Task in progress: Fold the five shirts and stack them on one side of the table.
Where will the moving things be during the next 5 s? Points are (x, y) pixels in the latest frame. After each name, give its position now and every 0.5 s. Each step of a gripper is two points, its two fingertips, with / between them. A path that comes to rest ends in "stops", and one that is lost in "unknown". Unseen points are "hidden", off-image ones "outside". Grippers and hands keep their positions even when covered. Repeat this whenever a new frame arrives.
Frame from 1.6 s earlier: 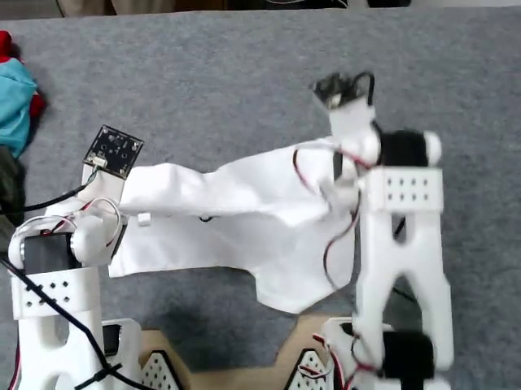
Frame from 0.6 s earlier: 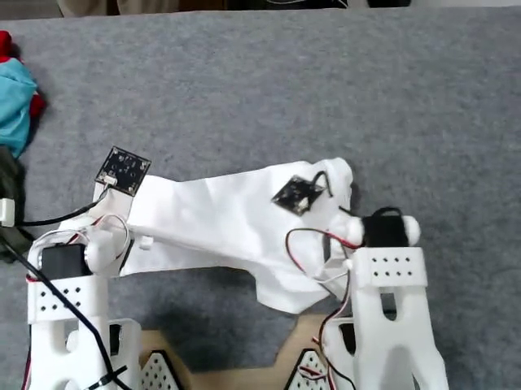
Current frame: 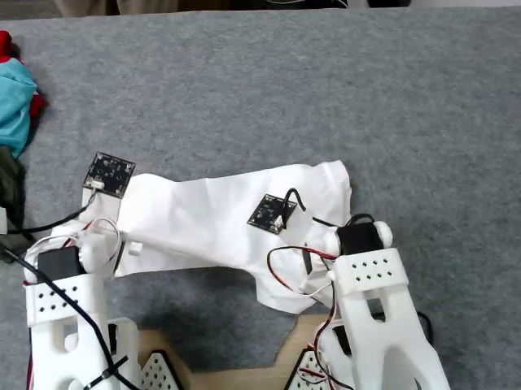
left gripper: (112, 253)/(116, 254) (110, 256)/(128, 259) (104, 247)/(131, 247) (112, 217)/(136, 214) (129, 198)/(149, 196) (124, 181)/(142, 178) (106, 160)/(123, 154) (104, 184)/(118, 180) (106, 221)/(118, 219) (108, 257)/(117, 257) (108, 264)/(117, 265)
right gripper: (321, 290)/(326, 285) (318, 291)/(328, 280) (321, 276)/(336, 258) (318, 224)/(335, 207) (307, 187)/(326, 175) (310, 172)/(328, 164) (320, 163)/(338, 155) (317, 196)/(330, 184) (310, 241)/(318, 223) (303, 285)/(307, 262) (297, 310)/(300, 285)

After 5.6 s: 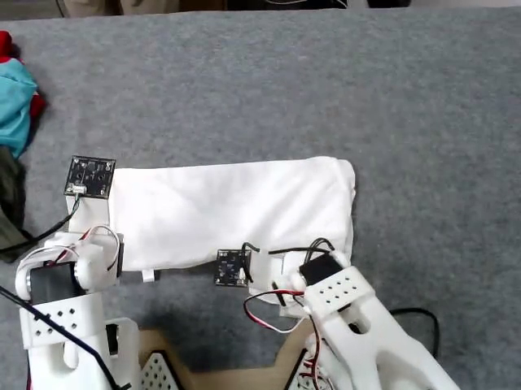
white shirt: (235, 221) (233, 218) (231, 213) (229, 211) stops
left gripper: (108, 264)/(117, 265) (107, 265)/(116, 265) (108, 265)/(117, 266) (108, 265)/(117, 266) (108, 265)/(117, 266) (108, 265)/(117, 266) (108, 265)/(117, 266) (108, 265)/(117, 266) (108, 265)/(117, 266) (105, 256)/(118, 256) (101, 242)/(120, 240)
right gripper: (296, 310)/(296, 302) (297, 289)/(298, 283) (295, 260)/(296, 254) (288, 232)/(289, 226) (279, 201)/(280, 195) (285, 201)/(285, 184) (305, 225)/(307, 207) (284, 217)/(287, 202) (270, 185)/(275, 171) (280, 168)/(286, 156) (299, 162)/(307, 152)

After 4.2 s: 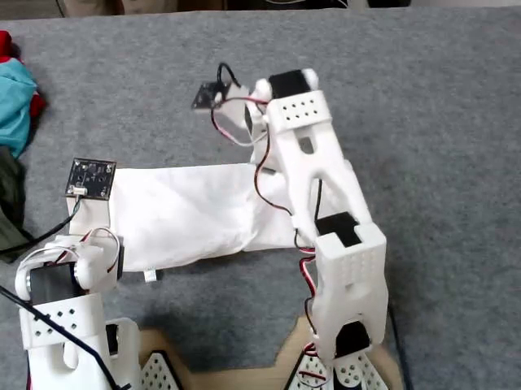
white shirt: (227, 210) (227, 210) (227, 210) (227, 210) (226, 210) (220, 210) (207, 205) (212, 202) (242, 201) (252, 200) (256, 200)
left gripper: (108, 265)/(117, 266) (104, 251)/(119, 249) (99, 236)/(120, 233) (95, 225)/(121, 220) (98, 233)/(120, 230) (100, 225)/(111, 226) (96, 199)/(104, 199) (129, 179)/(135, 179) (219, 169)/(225, 170) (258, 178)/(265, 180) (285, 192)/(291, 195)
right gripper: (268, 172)/(273, 159) (288, 166)/(294, 155) (307, 159)/(316, 150) (323, 154)/(333, 146) (323, 154)/(333, 146) (327, 153)/(337, 145) (347, 145)/(356, 138) (372, 138)/(382, 133) (407, 135)/(419, 133) (415, 133)/(426, 132) (416, 132)/(427, 130)

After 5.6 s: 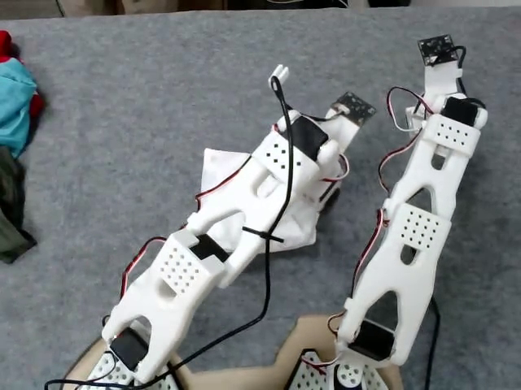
left gripper: (317, 209)/(323, 212) (311, 213)/(317, 216) (305, 217)/(312, 219) (299, 221)/(306, 223) (286, 202)/(294, 203) (276, 199)/(284, 200) (273, 193)/(280, 195) (240, 177)/(247, 178) (215, 163)/(222, 164) (208, 157)/(215, 157) (202, 151)/(209, 152)
right gripper: (417, 131)/(428, 129) (417, 131)/(428, 129) (417, 131)/(428, 129) (417, 131)/(428, 129) (417, 131)/(428, 129) (417, 131)/(429, 129) (418, 130)/(429, 129) (388, 123)/(399, 119) (331, 135)/(341, 128) (308, 152)/(319, 144) (312, 163)/(322, 154)

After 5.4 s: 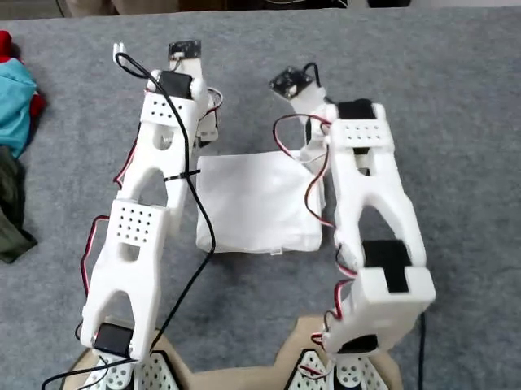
white shirt: (260, 202) (259, 203) (258, 205) (258, 206) (258, 206) (258, 206) (258, 205) (257, 204) (272, 198) (330, 174) (449, 203)
left gripper: (197, 146)/(204, 147) (206, 196)/(213, 197) (213, 236)/(220, 237) (212, 228)/(219, 230) (179, 193)/(186, 195) (80, 203)/(90, 201) (78, 210)/(88, 208) stops
right gripper: (314, 171)/(325, 163) (312, 200)/(323, 192) (316, 226)/(325, 217) (333, 224)/(344, 216) (331, 210)/(359, 210) (292, 232)/(322, 244) (284, 229)/(309, 247) (292, 236)/(300, 241) (325, 218)/(331, 222) (386, 180)/(392, 183) (501, 221)/(506, 227)

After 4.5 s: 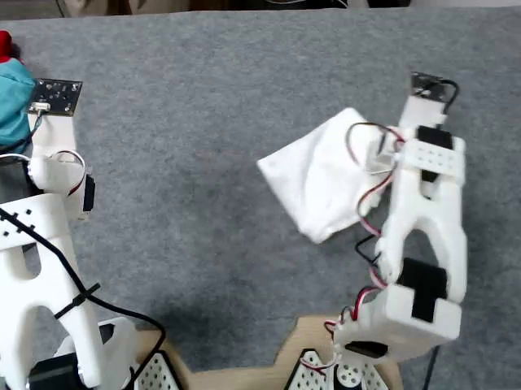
white shirt: (330, 174) (449, 203) (495, 276) (513, 309) (513, 312) (513, 315) stops
dark olive shirt: (10, 207) (10, 207) (10, 207) (10, 207) (10, 207) (10, 207) (10, 207) (10, 207) (10, 205) (23, 202) (67, 211)
left gripper: (78, 210)/(88, 207) (78, 210)/(88, 207) (75, 209)/(85, 207) (74, 210)/(84, 208) outside outside outside outside outside (55, 171)/(63, 169) (195, 246)/(202, 249)
right gripper: (386, 180)/(392, 183) (501, 221)/(506, 227) outside outside outside outside (365, 169)/(375, 171) (361, 169)/(372, 171) (374, 169)/(384, 171) (404, 181)/(414, 184) (398, 189)/(409, 193)

